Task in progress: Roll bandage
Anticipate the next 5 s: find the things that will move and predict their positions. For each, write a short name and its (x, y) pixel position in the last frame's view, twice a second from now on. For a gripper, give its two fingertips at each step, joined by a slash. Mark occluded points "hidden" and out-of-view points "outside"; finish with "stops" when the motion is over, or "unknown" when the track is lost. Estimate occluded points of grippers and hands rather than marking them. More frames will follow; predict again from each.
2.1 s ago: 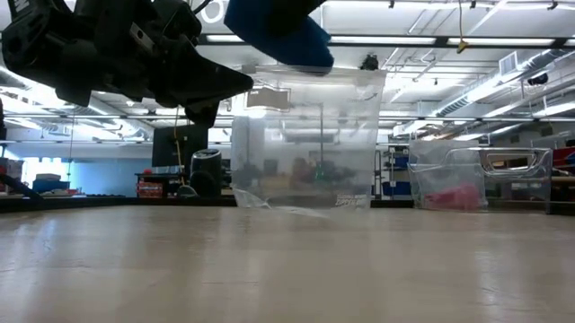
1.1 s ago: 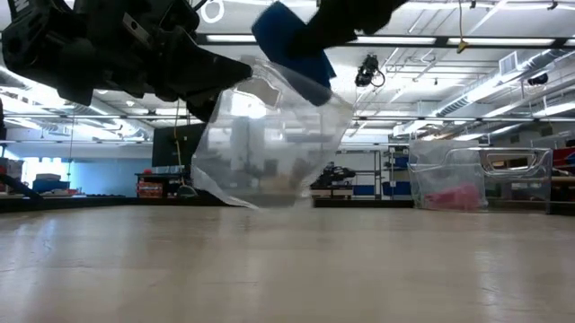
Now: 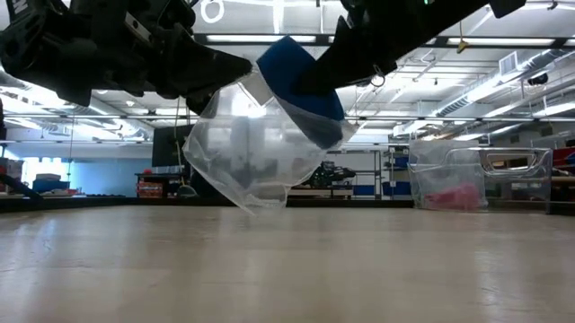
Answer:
blue bandage roll: (301, 91) (306, 95) (314, 78) (319, 70) (321, 71) (323, 71) (328, 63) (338, 46) (339, 42) (336, 45) (334, 45)
clear zipper bag: (264, 137) (266, 133) (267, 122) (270, 113) (274, 107) (278, 101) (282, 93) (290, 83) (291, 82) (292, 84) (293, 86)
robot's left gripper: (248, 64)/(247, 64) (247, 55)/(247, 55) (243, 30)/(243, 30) (270, 31)/(270, 31) (273, 17)/(273, 17) (279, 18)/(279, 18) (285, 6)/(285, 6) outside (279, 1)/(279, 1) (279, 2)/(279, 2) (274, 10)/(274, 9)
robot's right gripper: (294, 94)/(295, 94) (301, 103)/(302, 104) (311, 84)/(311, 85) (322, 91)/(321, 93) (330, 79)/(330, 81) (323, 80)/(322, 82) (316, 57)/(316, 79) (331, 34)/(331, 54) (326, 18)/(329, 55) (335, 15)/(335, 42) (329, 35)/(330, 59)

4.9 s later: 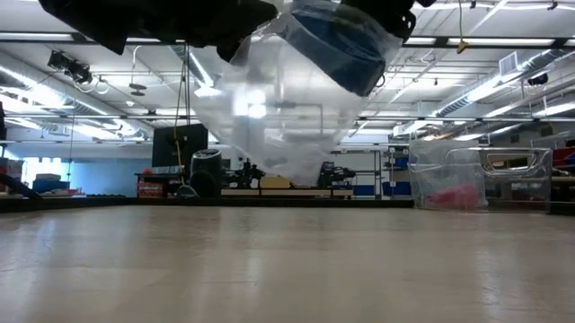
blue bandage roll: (334, 47) (336, 34) (333, 42) (330, 50) (325, 54) (319, 55) (309, 57) (304, 48) (265, 39) (264, 22) (260, 6)
clear zipper bag: (292, 86) (300, 85) (294, 89) (289, 93) (285, 94) (282, 92) (277, 92) (272, 83) (212, 59) (223, 52) (225, 42)
robot's left gripper: (274, 11)/(274, 11) (274, 12)/(273, 12) (273, 16)/(273, 16) (271, 18)/(271, 18) (274, 7)/(274, 7) (275, 9)/(275, 9) (262, 12)/(262, 12) (258, 2)/(257, 2) outside outside outside
robot's right gripper: (332, 30)/(333, 53) (327, 4)/(329, 38) outside/(323, 27) (333, 7)/(336, 23) (317, 25)/(317, 25) (286, 51)/(287, 52) outside/(323, 1) (326, 37)/(326, 37) (280, 48)/(281, 50) outside outside

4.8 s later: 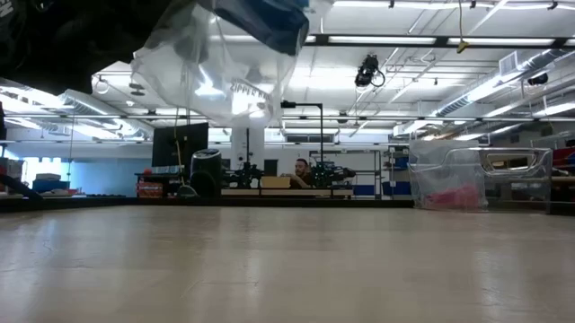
blue bandage roll: (263, 11) (256, 0) (277, 0) (267, 44) (258, 89) (264, 111) (273, 127) (267, 156) (263, 168) (262, 164) (261, 159)
clear zipper bag: (230, 48) (218, 31) (287, 42) (278, 56) (268, 71) (279, 90) (295, 111) (288, 136) (284, 146) (284, 144) (285, 141)
robot's left gripper: outside outside outside (226, 23)/(226, 23) (225, 9)/(224, 9) (214, 89)/(214, 89) (219, 70)/(219, 70) (237, 78)/(237, 78) (239, 86)/(239, 86) (240, 77)/(240, 77) (244, 77)/(244, 77)
robot's right gripper: outside outside outside outside (327, 12)/(327, 12) (322, 13)/(322, 13) (314, 5)/(316, 12) outside (260, 21)/(267, 32) (249, 8)/(258, 23) (244, 13)/(254, 26)

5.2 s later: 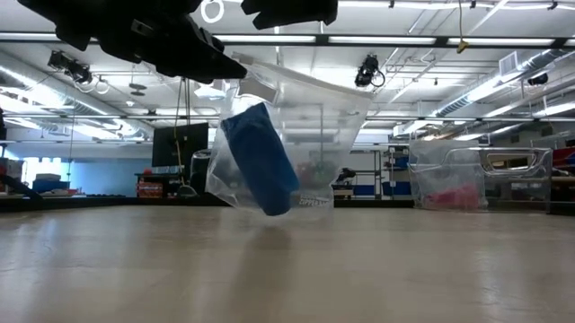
robot's right gripper: (244, 12)/(254, 27) (242, 40)/(252, 50) (244, 57)/(249, 61) (248, 64)/(249, 65) (251, 57)/(253, 59) (244, 47)/(251, 57) (244, 63)/(245, 64) (262, 65)/(263, 66) (302, 87)/(302, 88) (338, 103)/(338, 103) (369, 112)/(368, 113)

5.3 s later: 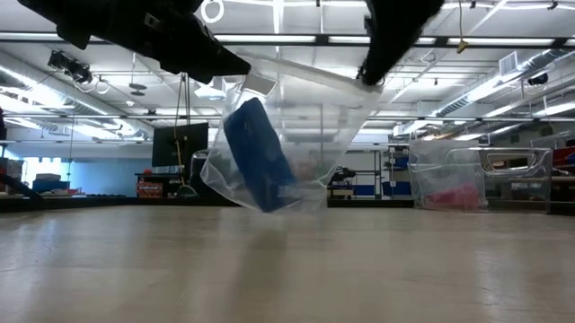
blue bandage roll: (261, 154) (264, 143) (273, 131) (320, 119) (389, 101) (436, 106) (447, 139) (454, 156) (455, 154) (455, 162) (459, 177)
clear zipper bag: (287, 136) (293, 123) (299, 112) (337, 100) (396, 83) (439, 86) (450, 126) (455, 151) (456, 153) (456, 156) (458, 165)
robot's left gripper: (248, 68)/(248, 68) (252, 59)/(252, 59) (256, 49)/(255, 49) (257, 48)/(256, 47) (246, 34)/(243, 27) (242, 27)/(236, 18) (241, 26)/(235, 18) (242, 32)/(237, 25) (247, 40)/(241, 33) (249, 49)/(244, 43) (248, 50)/(243, 43)
robot's right gripper: (371, 90)/(370, 94) (306, 31)/(312, 43) (299, 52)/(303, 61) (325, 75)/(325, 75) (388, 49)/(388, 49) (425, 57)/(425, 57) (445, 108)/(445, 108) (452, 137)/(452, 137) (449, 137)/(449, 137) (451, 123)/(451, 123) (451, 141)/(451, 140)

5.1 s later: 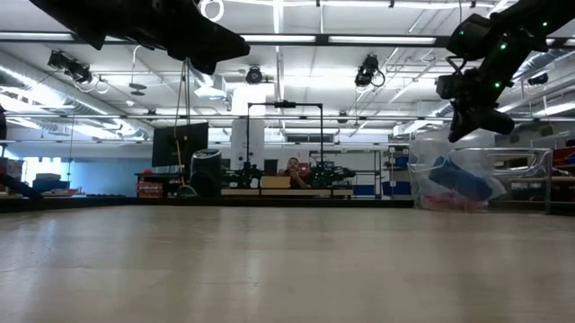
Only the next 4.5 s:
robot's left gripper: (248, 50)/(243, 43) (250, 54)/(245, 47) (223, 29)/(218, 24) (180, 39)/(180, 39) (136, 54)/(136, 54) (137, 62)/(136, 62) (143, 86)/(143, 86) (147, 89)/(147, 89) (153, 88)/(152, 88) (157, 103)/(157, 103)
robot's right gripper: (450, 141)/(449, 140) (446, 137)/(443, 131) (418, 92)/(421, 91) (352, 53)/(352, 53) (363, 65)/(363, 65) (398, 63)/(398, 63) (427, 87)/(427, 87) (449, 82)/(449, 82) stops

